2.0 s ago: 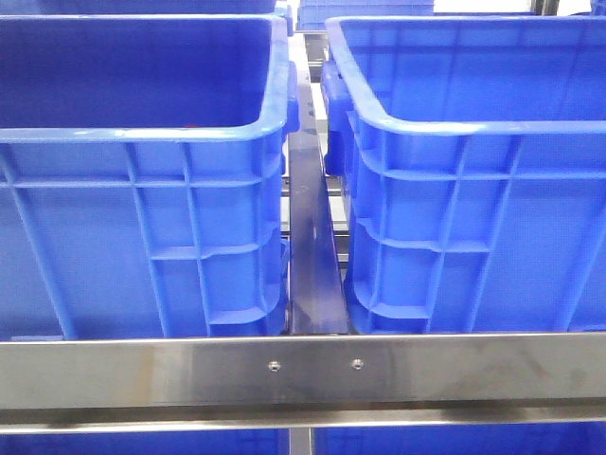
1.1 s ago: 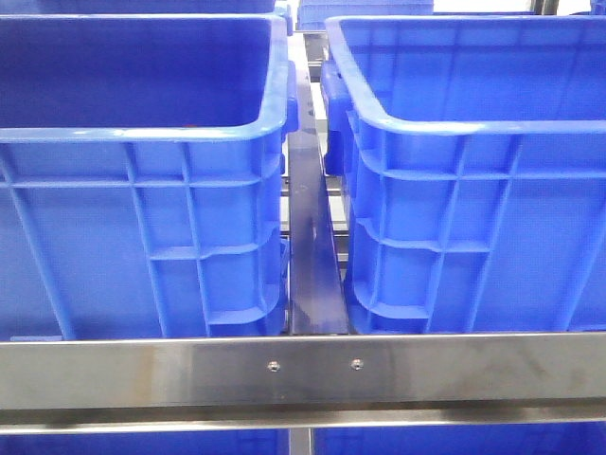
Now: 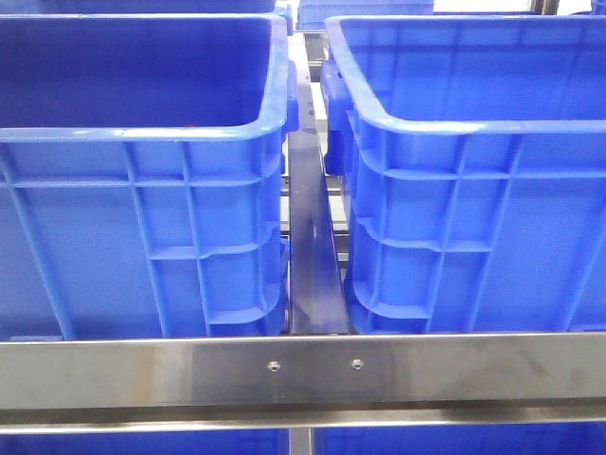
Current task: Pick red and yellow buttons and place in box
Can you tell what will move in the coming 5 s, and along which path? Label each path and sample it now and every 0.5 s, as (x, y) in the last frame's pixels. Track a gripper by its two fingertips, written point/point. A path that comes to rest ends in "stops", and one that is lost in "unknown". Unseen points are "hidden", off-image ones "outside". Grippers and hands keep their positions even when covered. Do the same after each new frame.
yellow push button: hidden hidden hidden hidden hidden (55, 44) hidden hidden (275, 0) stops
left gripper: outside outside (0, 142)/(40, 123) (0, 180)/(59, 166) (14, 175)/(44, 166) (34, 80)/(67, 61) outside outside outside outside outside

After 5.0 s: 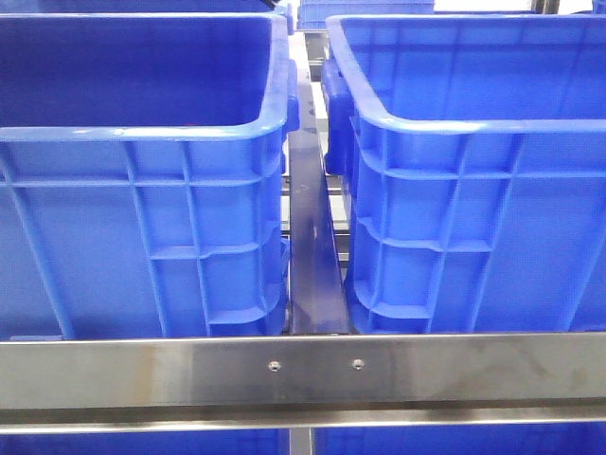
yellow push button: (275, 0) (275, 0) (275, 0) (275, 0) (275, 0) hidden hidden (428, 0) (500, 50) (501, 100) (489, 130)
right gripper: outside outside outside outside outside outside outside outside (500, 17)/(542, 30) (480, 65)/(519, 75) (465, 100)/(502, 108)

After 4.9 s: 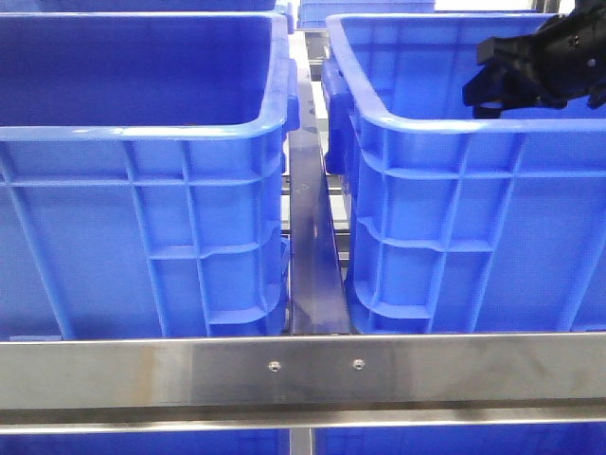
left gripper: outside outside outside outside outside outside outside (95, 72)/(179, 45) (107, 101)/(187, 76) (128, 152)/(201, 130) (142, 177)/(215, 155)
right gripper: (466, 98)/(502, 106) (463, 109)/(500, 116) (455, 104)/(506, 114) (471, 60)/(523, 72) (526, 37)/(580, 47) outside outside outside outside outside outside

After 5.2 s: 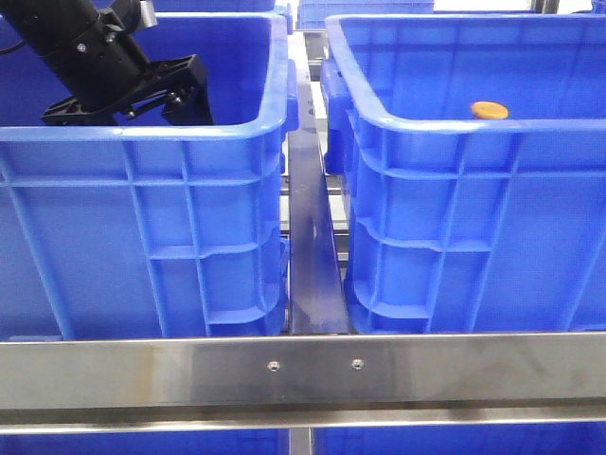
red push button: (176, 152) (176, 152) (176, 106) (189, 6) (249, 0) (273, 0) (273, 0) (273, 0) (273, 0) (328, 0) (477, 0)
left gripper: (145, 178)/(218, 156) (159, 169)/(187, 155) (154, 122)/(185, 107) (156, 21)/(189, 6) outside (263, 5)/(282, 0) (263, 5)/(282, 0) (263, 5)/(282, 0) (263, 5)/(282, 0) (265, 14)/(292, 0) (261, 24)/(293, 0)

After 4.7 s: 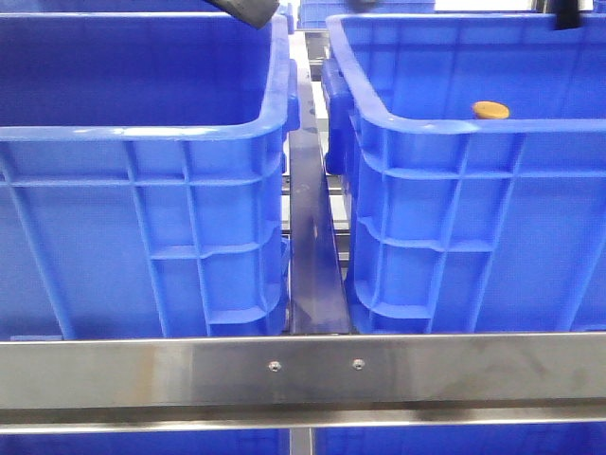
red push button: (365, 0) (552, 0) (591, 68) (577, 133) (570, 137) stops
left gripper: (267, 19)/(298, 0) (258, 27)/(289, 0) (258, 28)/(289, 0) (258, 28)/(289, 0) (258, 28)/(289, 0) outside outside outside outside outside outside
right gripper: outside outside (584, 36)/(604, 47) (559, 109)/(595, 119) (548, 108)/(597, 118) (554, 54)/(602, 63) (559, 11)/(604, 19) outside outside outside outside

